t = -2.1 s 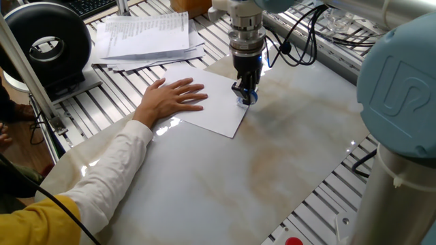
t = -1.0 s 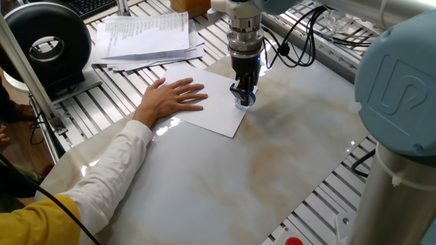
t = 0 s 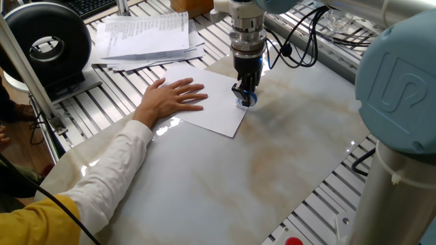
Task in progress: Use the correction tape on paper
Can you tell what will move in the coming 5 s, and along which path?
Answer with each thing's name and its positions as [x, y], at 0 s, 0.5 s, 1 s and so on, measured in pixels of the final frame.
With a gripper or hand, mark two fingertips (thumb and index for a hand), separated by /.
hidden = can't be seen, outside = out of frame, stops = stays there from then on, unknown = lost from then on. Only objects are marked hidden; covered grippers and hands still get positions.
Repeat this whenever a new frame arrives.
blue correction tape dispenser: [247, 101] [248, 101] [249, 101] [249, 102] [249, 102] [251, 103] [251, 103] [257, 105] [250, 102] [244, 100] [243, 99]

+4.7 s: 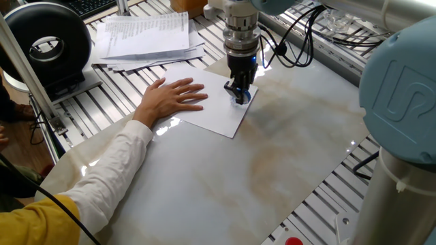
blue correction tape dispenser: [241, 99] [244, 99] [247, 100] [248, 100] [248, 101] [248, 102] [249, 102] [249, 102] stops
gripper: [241, 101]/[242, 100] [245, 101]/[245, 101] [249, 102]/[249, 102] [249, 103]/[249, 102] [248, 103]/[249, 102] [248, 104]/[249, 104] [249, 105]/[250, 104] [252, 106]/[252, 105] [255, 108]/[255, 107] [257, 108]/[257, 108] [259, 108]/[259, 108]

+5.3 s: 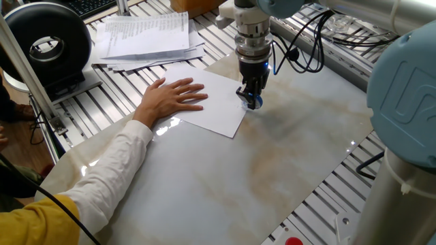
blue correction tape dispenser: [253, 103] [257, 106] [260, 104] [256, 101] [251, 100] [247, 100] [245, 100] [245, 100] [245, 101] [249, 102] [250, 101]
gripper: [260, 109]/[260, 108] [261, 109]/[261, 109] [261, 106]/[261, 106] [254, 102]/[254, 102] [248, 102]/[248, 102] [246, 101]/[246, 101] [244, 102]/[245, 101] [245, 103]/[245, 102] [247, 104]/[247, 103] [250, 105]/[250, 104] [250, 103]/[251, 102]

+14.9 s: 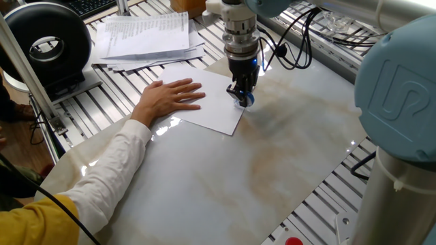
teal correction tape dispenser: hidden hidden hidden hidden hidden hidden hidden [44, 171] [38, 167] stops
human hand on the left: [1, 126]/[3, 128] [1, 126]/[3, 128] [1, 126]/[3, 128] [1, 126]/[3, 128] outside [45, 185]/[53, 189] [44, 182]/[52, 184] [37, 176]/[48, 177] [31, 171]/[47, 167] [30, 169]/[47, 163] [30, 169]/[48, 163]

